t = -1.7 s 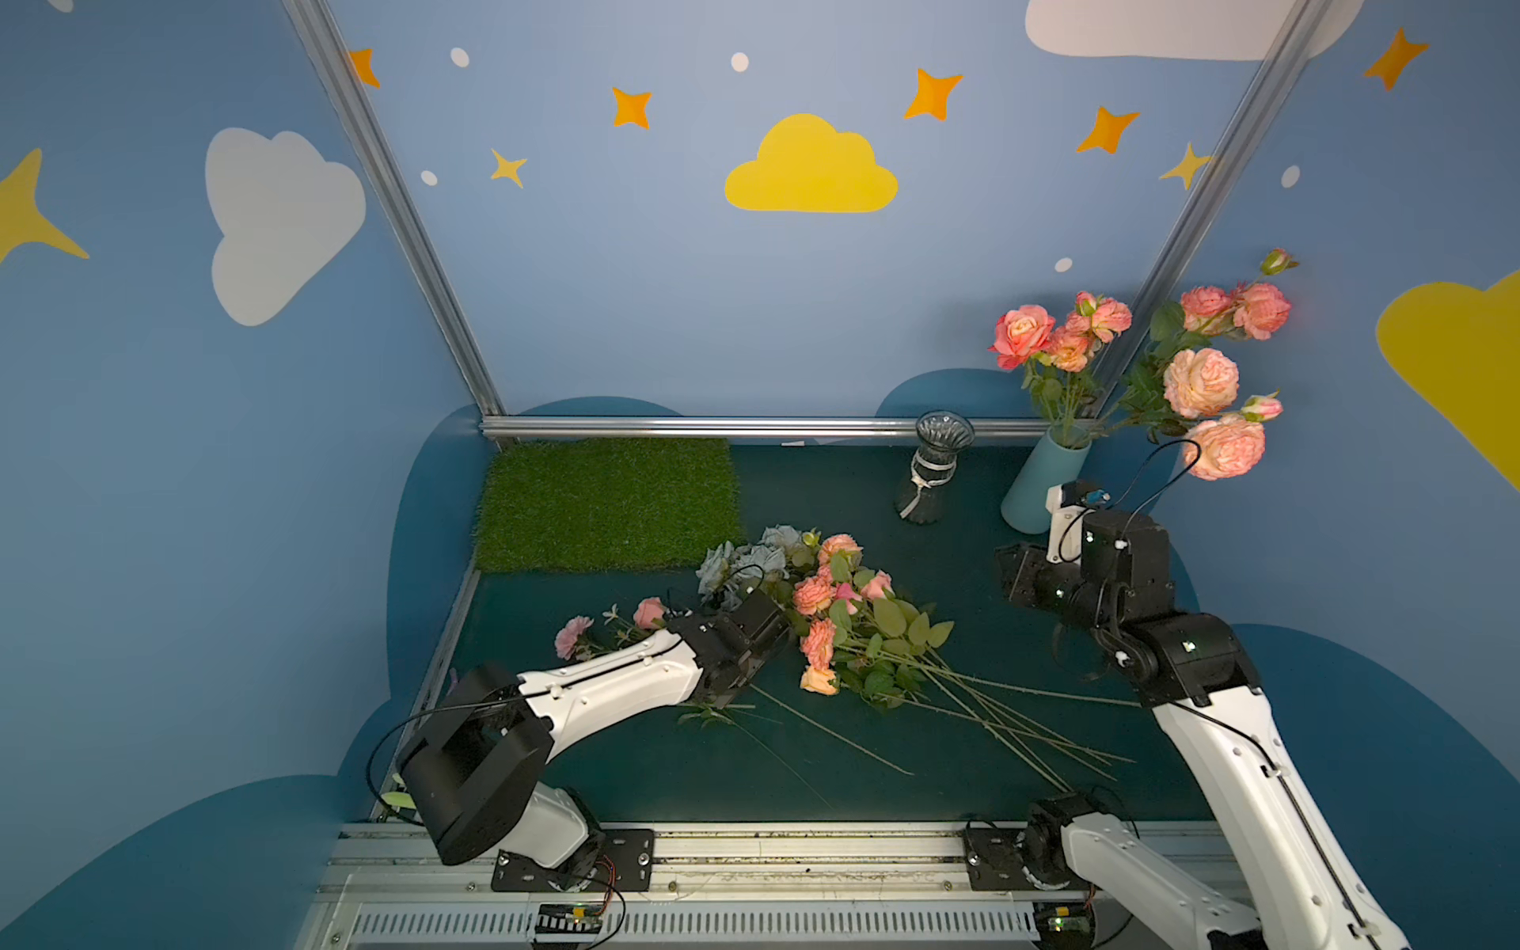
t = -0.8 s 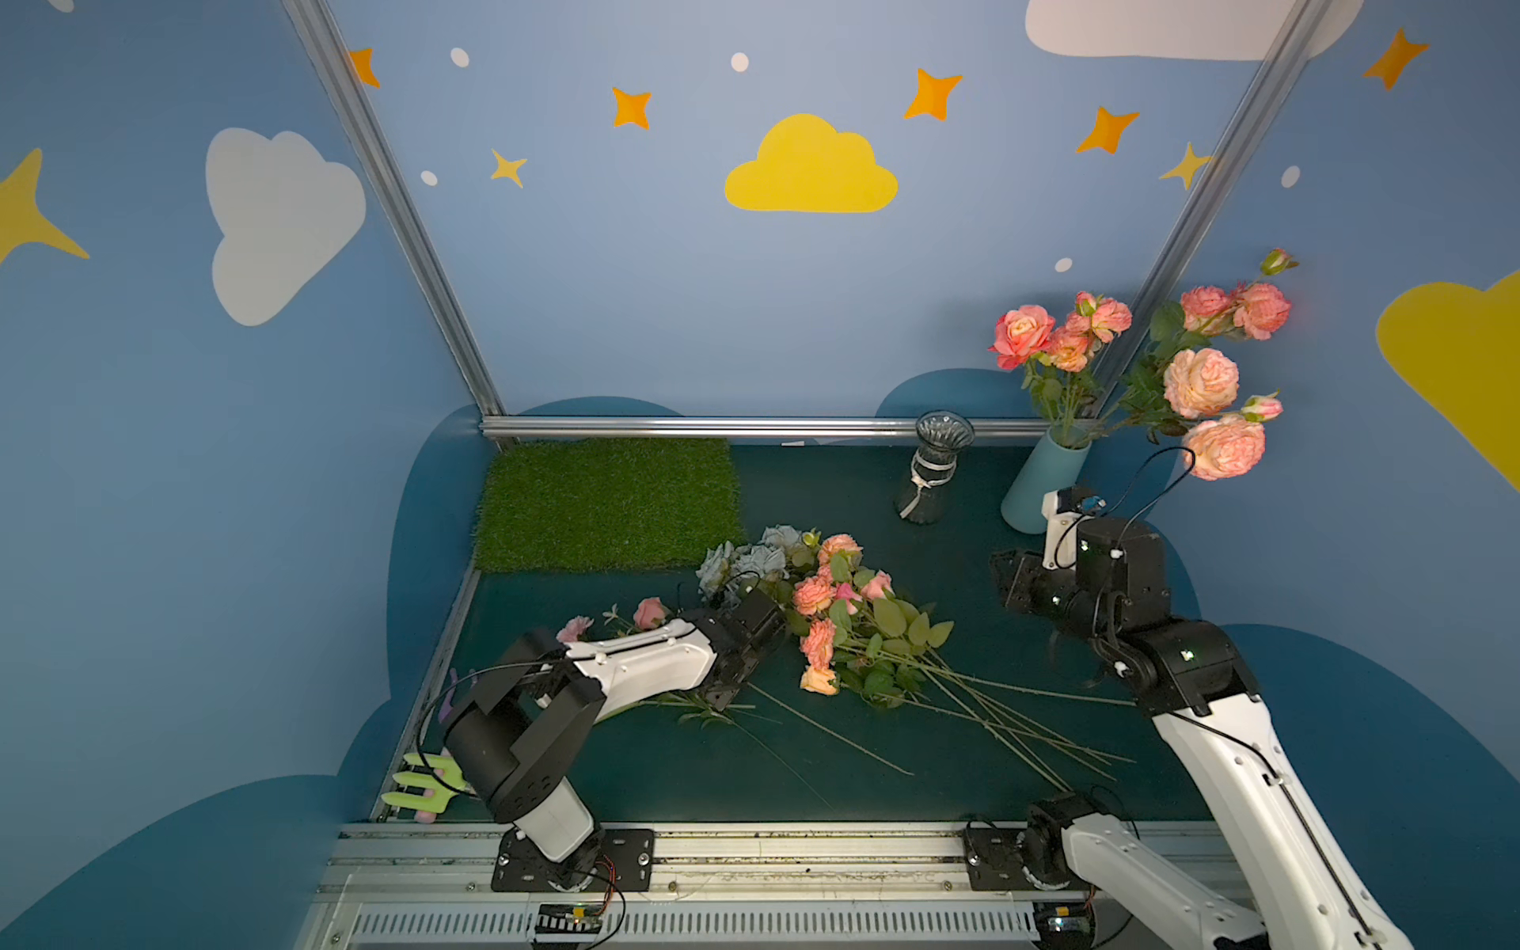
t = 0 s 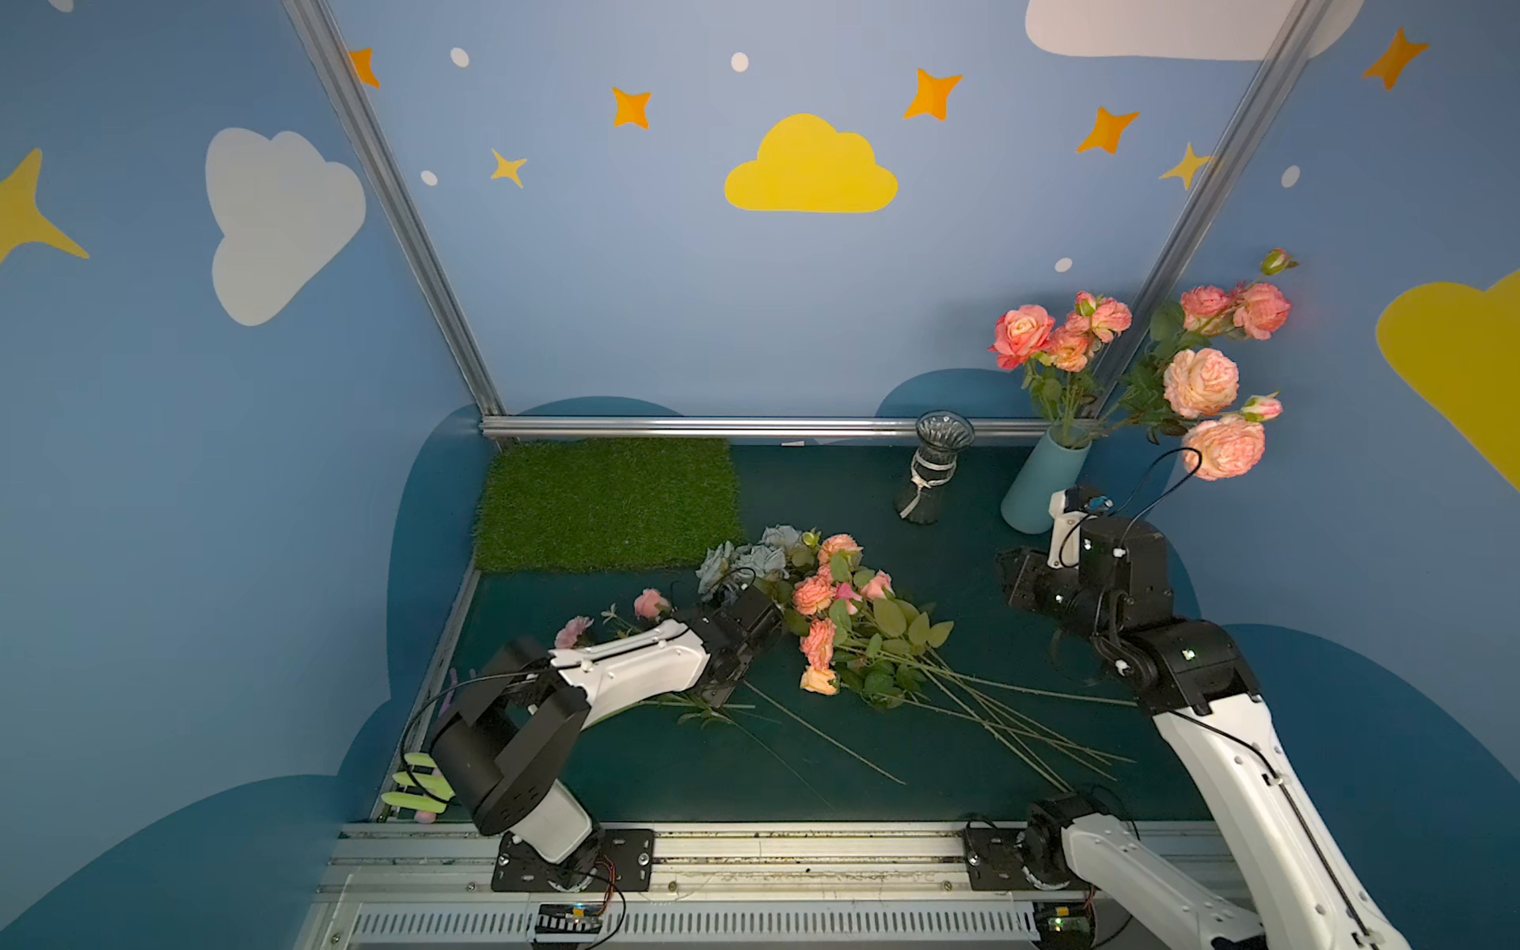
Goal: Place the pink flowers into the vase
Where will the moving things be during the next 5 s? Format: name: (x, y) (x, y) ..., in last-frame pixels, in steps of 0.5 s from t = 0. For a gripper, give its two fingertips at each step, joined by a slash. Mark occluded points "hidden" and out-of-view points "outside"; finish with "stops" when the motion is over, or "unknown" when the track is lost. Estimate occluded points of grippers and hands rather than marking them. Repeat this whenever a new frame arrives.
single light pink rose: (753, 679) (729, 611) (752, 561) (796, 553) (807, 561) (805, 563) (805, 563) (803, 563) (880, 462) (957, 361) (990, 299)
left gripper: (729, 672)/(734, 665) (736, 628)/(742, 621) (761, 576)/(764, 568) (799, 553)/(799, 544) (812, 553)/(812, 544) (810, 556)/(810, 546) (810, 556)/(810, 546) (807, 556)/(807, 546) (799, 568)/(796, 549) (790, 579)/(784, 552) (789, 584)/(781, 556)
right gripper: (1007, 596)/(1009, 563) (971, 588)/(974, 554) (893, 574)/(897, 547) (833, 565)/(838, 542) (819, 563)/(824, 541) (819, 565)/(824, 544) (812, 570)/(817, 549) (807, 572)/(807, 563) (872, 497)/(874, 489) (936, 422)/(940, 414) (967, 370)/(971, 363)

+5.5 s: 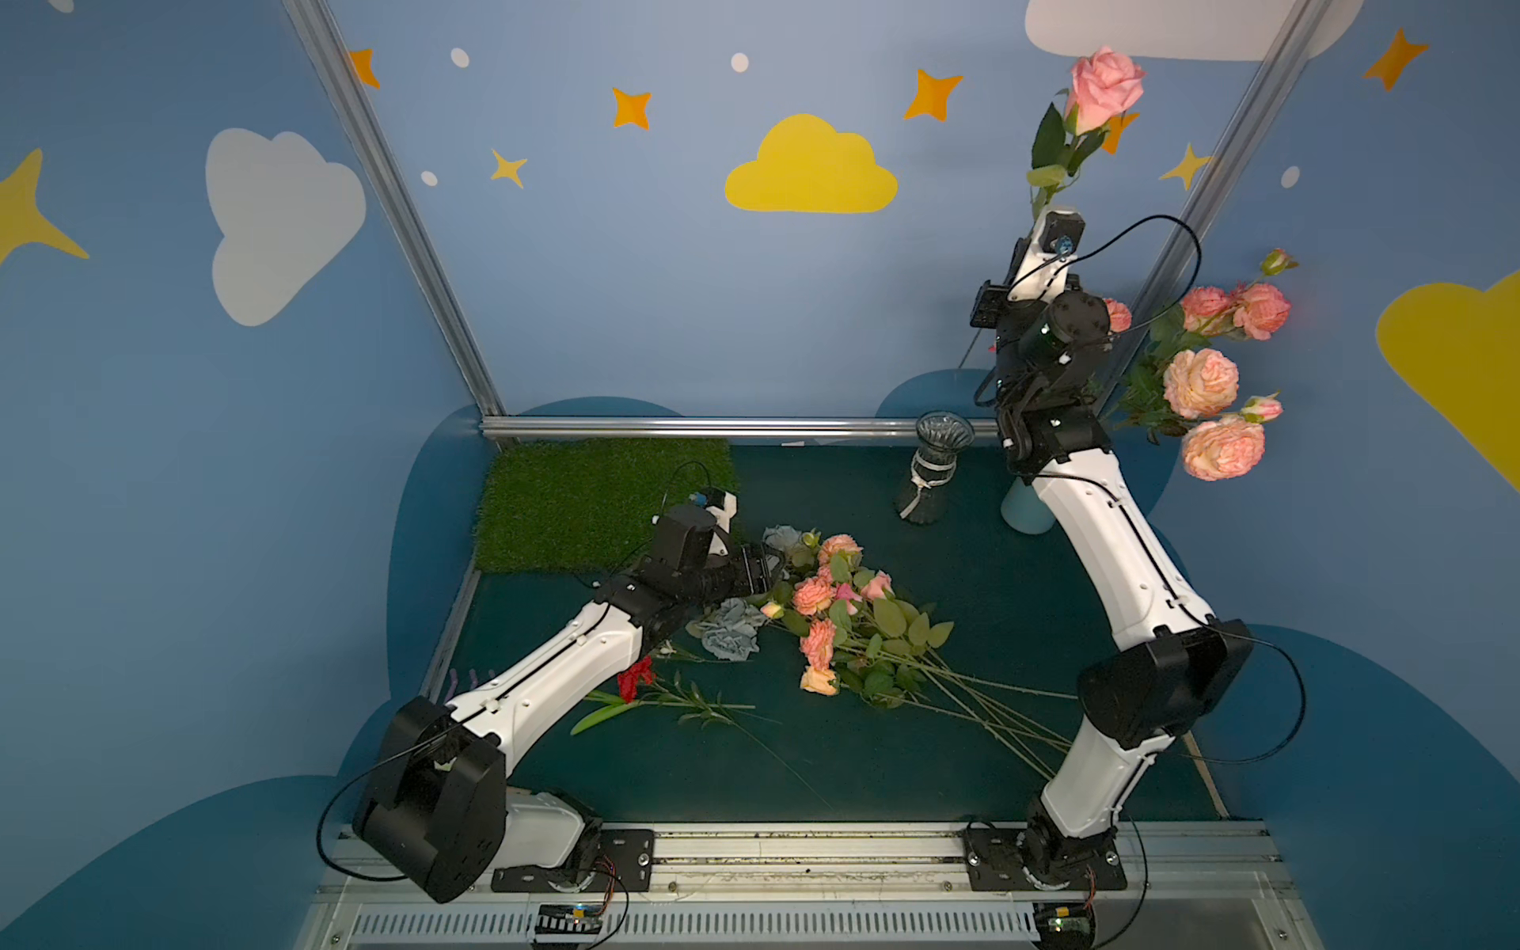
single light pink rose: (1052, 202) (979, 309) (953, 362) stops
left gripper: (791, 579)/(784, 553) (753, 568)/(741, 544) (757, 585)/(745, 560) (797, 635)/(799, 607) (866, 673)/(881, 644) (891, 685)/(907, 658) (896, 684)/(912, 658) (890, 677)/(907, 651) (885, 677)/(901, 653) stops
right gripper: (993, 311)/(997, 304) (957, 368)/(962, 361) (939, 412)/(952, 399) (953, 487)/(961, 463) (989, 576)/(995, 546) (1014, 596)/(1019, 566) stops

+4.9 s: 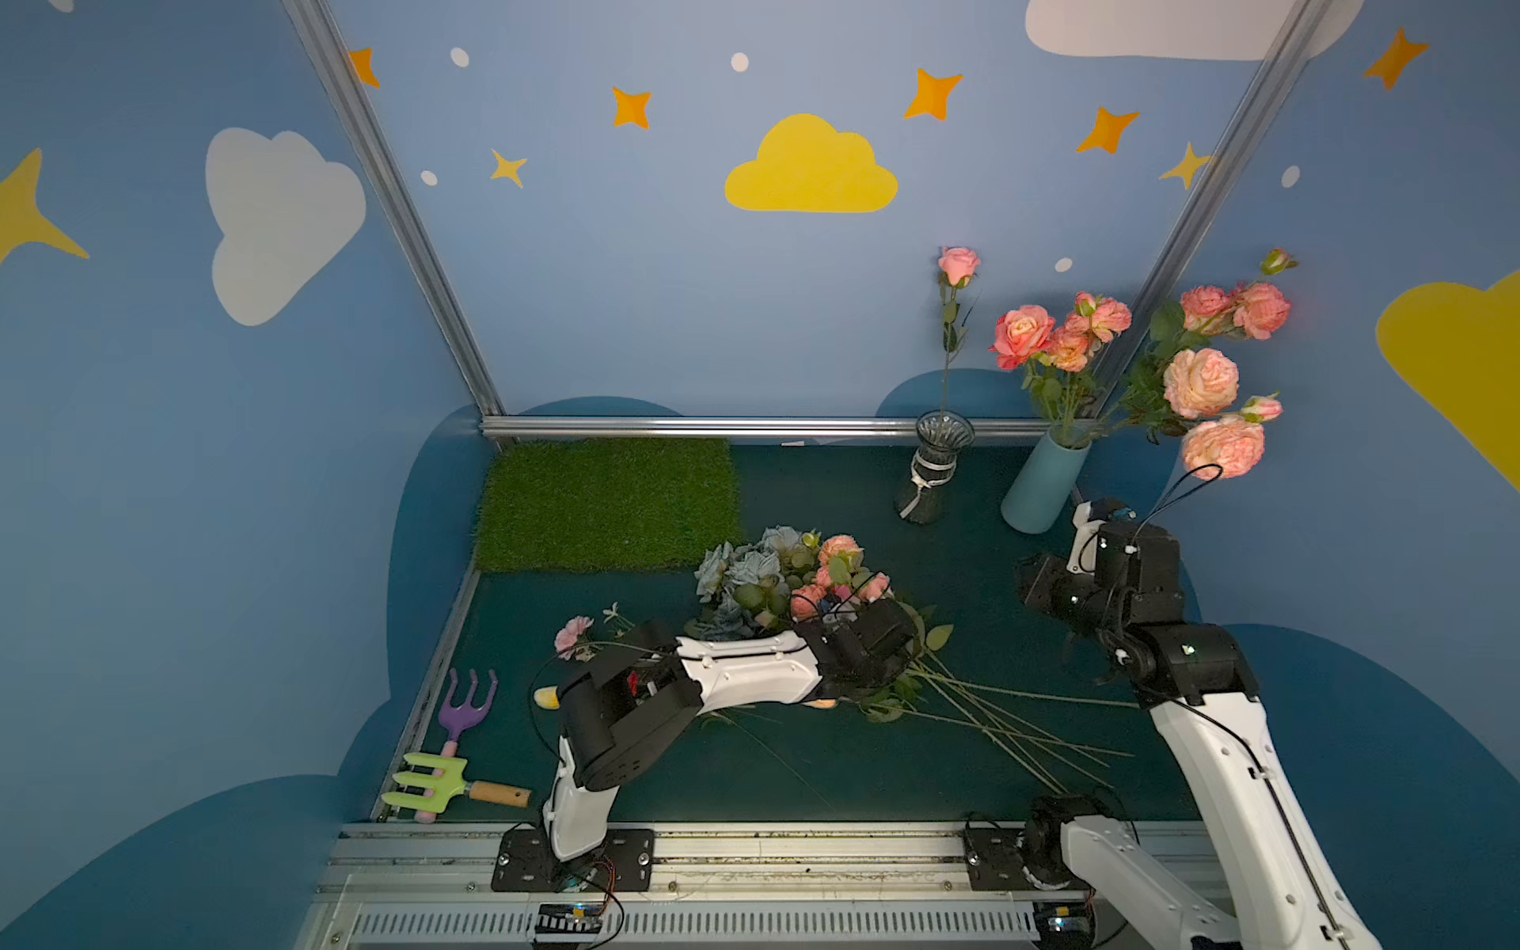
left gripper: (881, 679)/(895, 658) (881, 679)/(895, 658) (880, 677)/(894, 655) (880, 674)/(894, 653) (883, 674)/(897, 649) (882, 670)/(896, 645) (885, 670)/(897, 649) (881, 664)/(888, 651) (875, 655)/(880, 646) (876, 648)/(881, 639) (898, 646)/(903, 637)

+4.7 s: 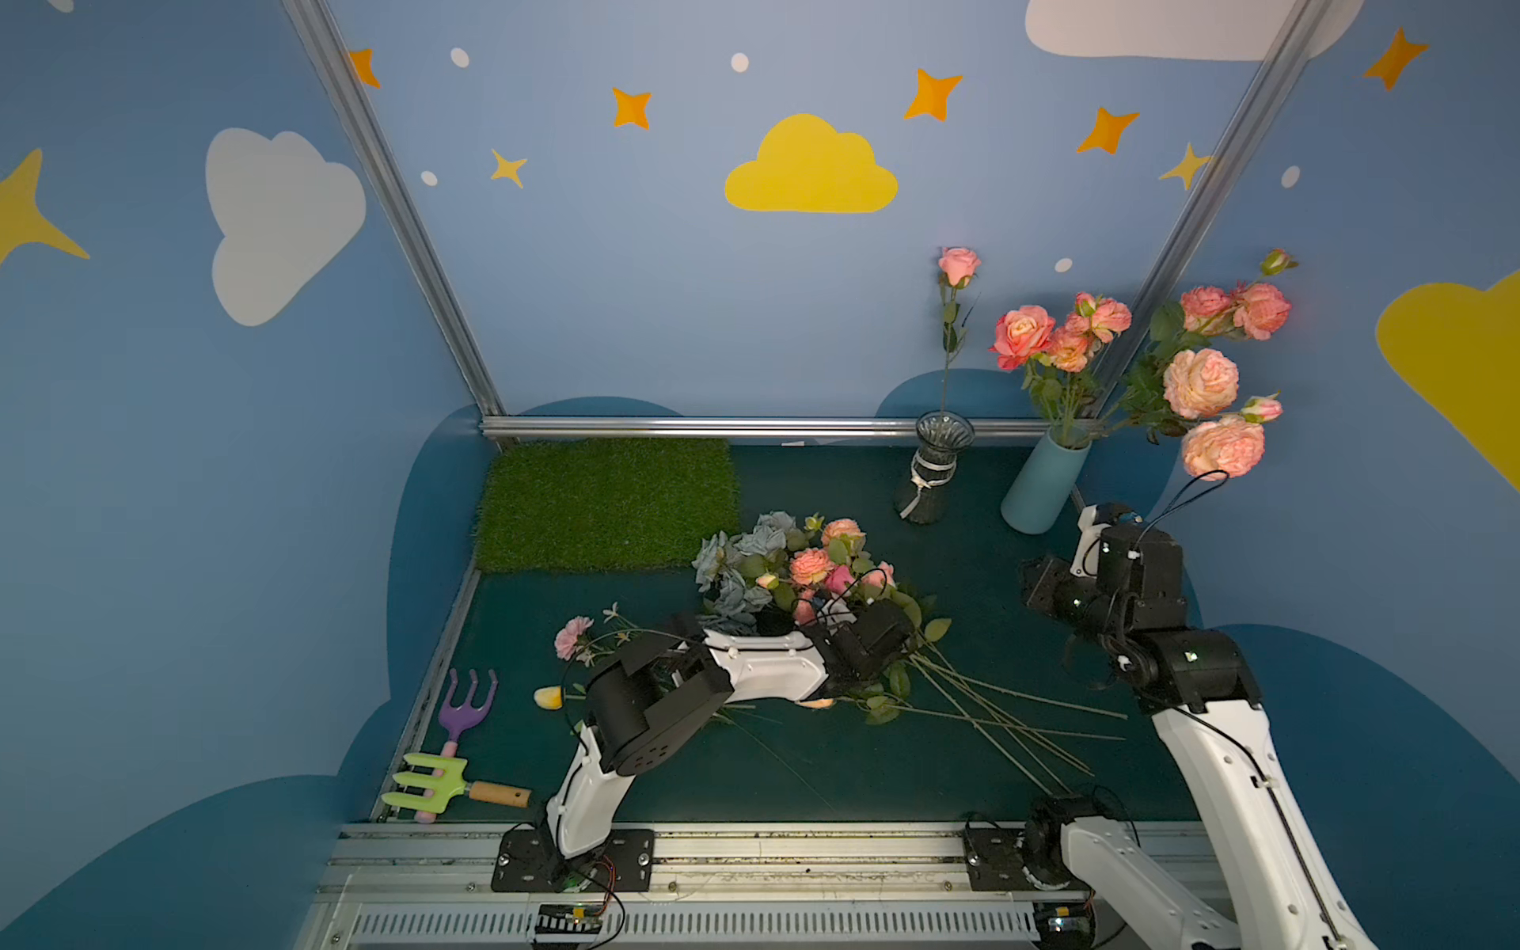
coral pink multi-bloom flower stem: (912, 636) (917, 625) (899, 590) (836, 537) (803, 492) (822, 494) (825, 492) (876, 418) (976, 243) (1036, 175) (1008, 213)
left gripper: (881, 648)/(886, 639) (910, 645)/(915, 635) (905, 624)/(910, 614) (834, 572)/(838, 563) (789, 487)/(791, 477) (800, 492)/(800, 482) (806, 499)/(805, 486) (807, 515)/(801, 491) (798, 542)/(791, 516) stops
right gripper: (1026, 598)/(1031, 568) (1016, 597)/(1021, 566) (984, 593)/(989, 562) (931, 589)/(936, 560) (860, 556)/(864, 532) (824, 544)/(829, 520) (829, 534)/(831, 521) (877, 486)/(879, 477) (948, 392)/(953, 385) (985, 323)/(990, 315) (972, 351)/(980, 340)

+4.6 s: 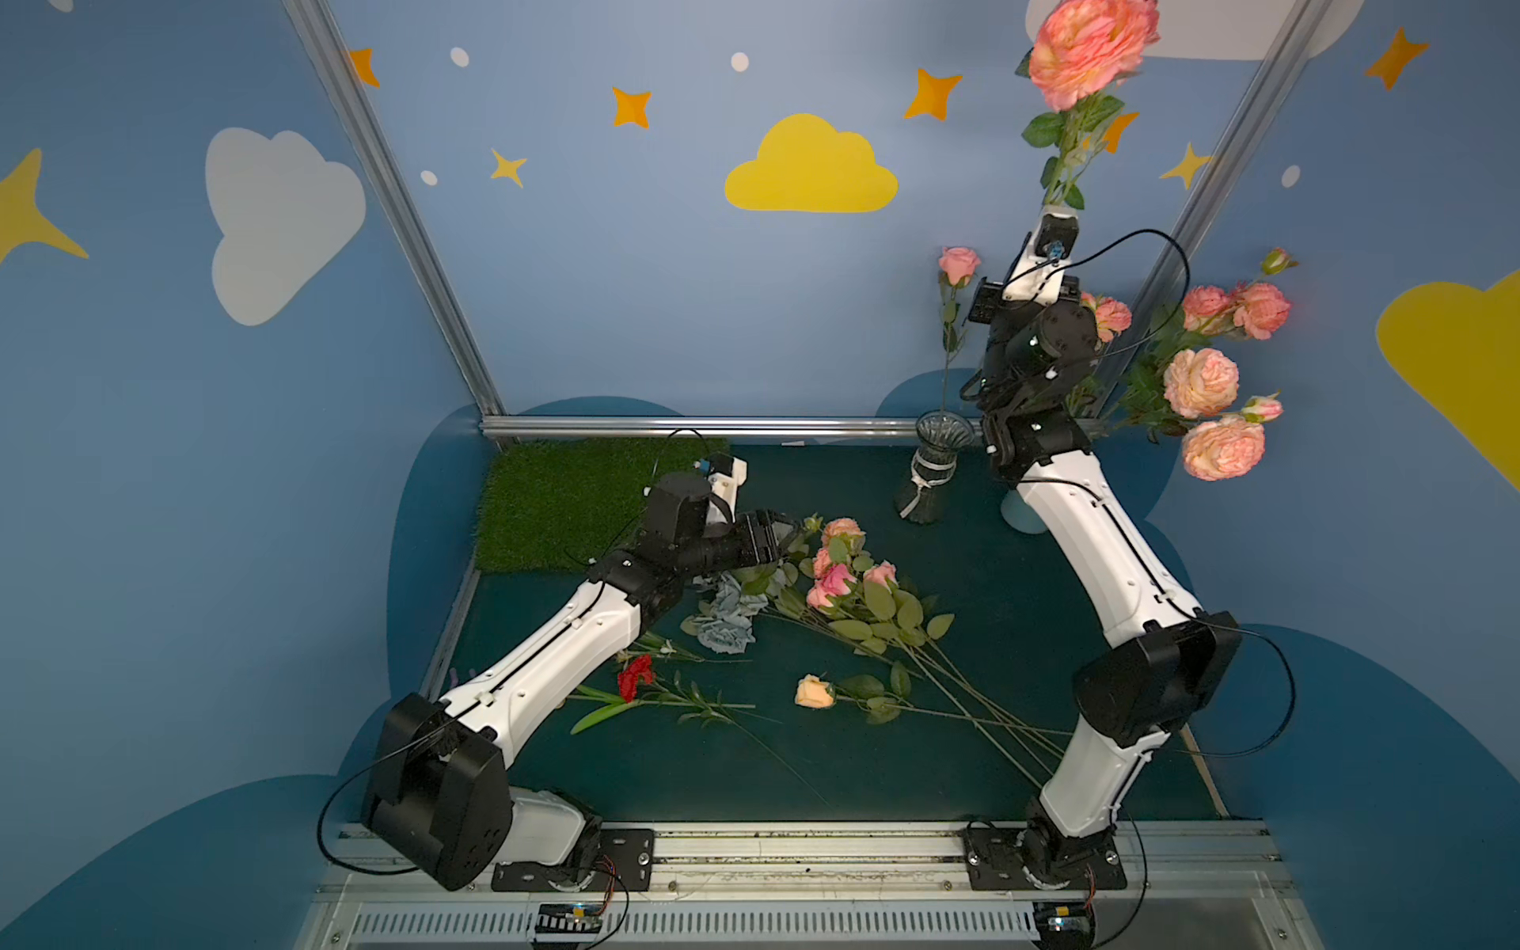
coral pink multi-bloom flower stem: (1047, 162) (998, 225) (949, 289) (906, 340) (887, 340) stops
left gripper: (798, 544)/(791, 520) (798, 548)/(790, 524) (798, 552)/(789, 527) (808, 566)/(802, 540) (860, 617)/(868, 593) (897, 659)/(914, 635) (905, 674)/(924, 651) (907, 677)/(925, 654) (905, 670)/(921, 651) (900, 665)/(917, 646) (903, 651)/(921, 629)
right gripper: (993, 309)/(997, 302) (966, 361)/(975, 350) (940, 414)/(953, 398) (928, 470)/(943, 449) (970, 538)/(980, 511) (1005, 588)/(1012, 557) (1019, 597)/(1025, 566) stops

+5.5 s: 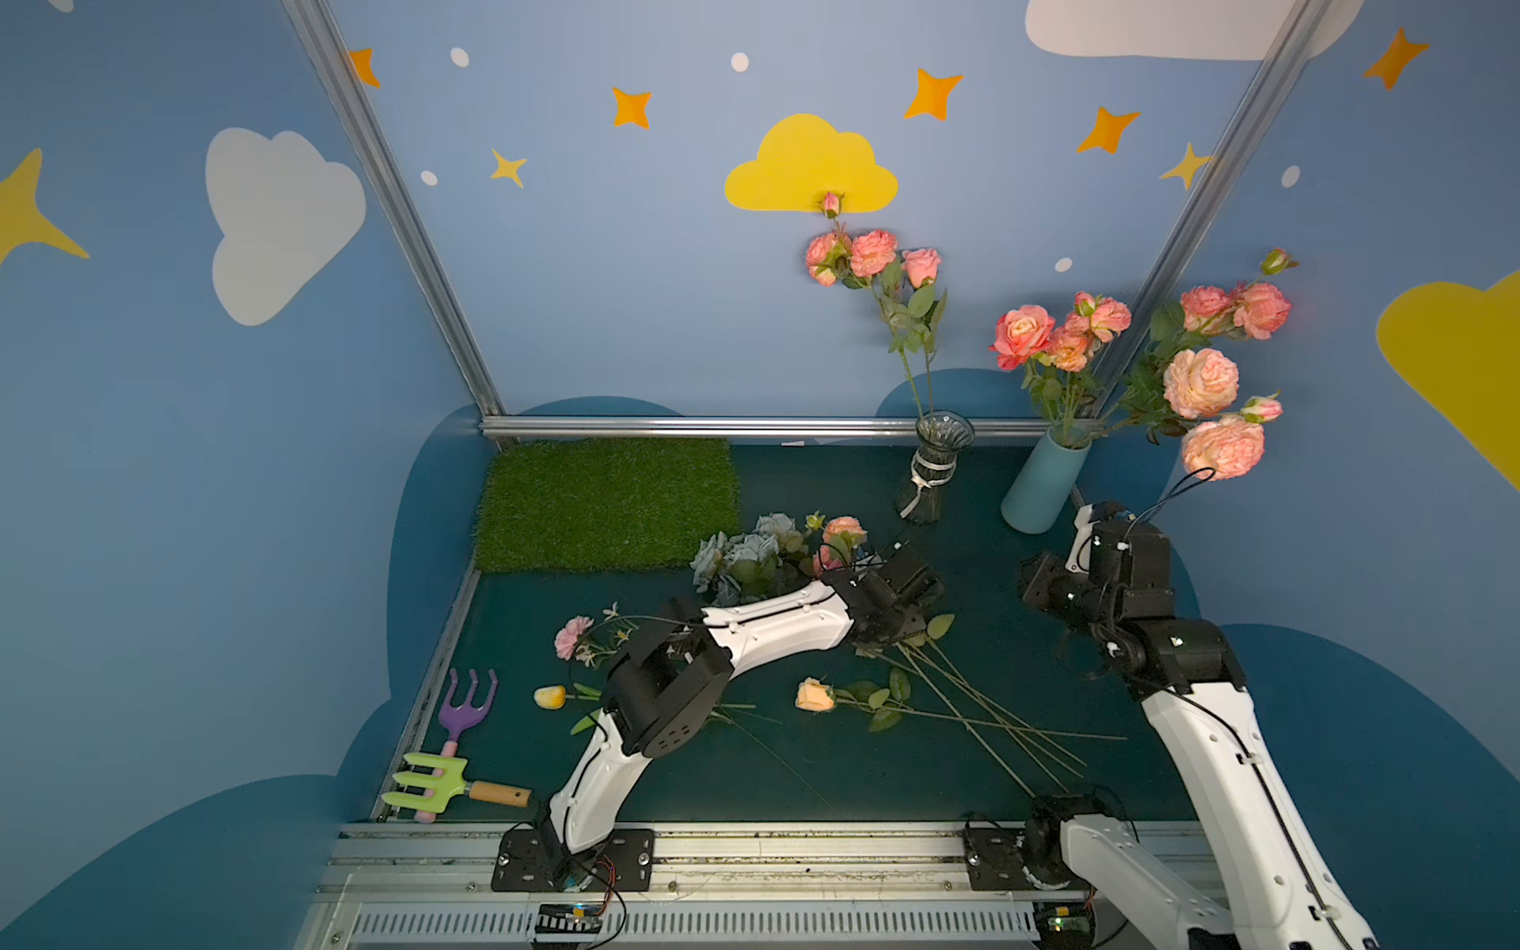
hot pink rose: (936, 658) (936, 658) (936, 658) (934, 653) (898, 639) (839, 620) (712, 634) (656, 647) stops
left gripper: (895, 641)/(914, 620) (891, 648)/(907, 629) (895, 644)/(903, 634) (899, 637)/(906, 627) (876, 629)/(883, 620) (837, 621)/(844, 611) (700, 632)/(705, 623) (634, 642)/(639, 633) (627, 653)/(636, 630) stops
right gripper: (1024, 598)/(1028, 568) (1024, 598)/(1028, 568) (1024, 598)/(1028, 568) (1024, 598)/(1028, 568) (1013, 596)/(1018, 565) (995, 592)/(1000, 561) (945, 608)/(948, 579) (907, 627)/(918, 602) (889, 633)/(907, 613) (876, 625)/(895, 606) (872, 627)/(891, 610)

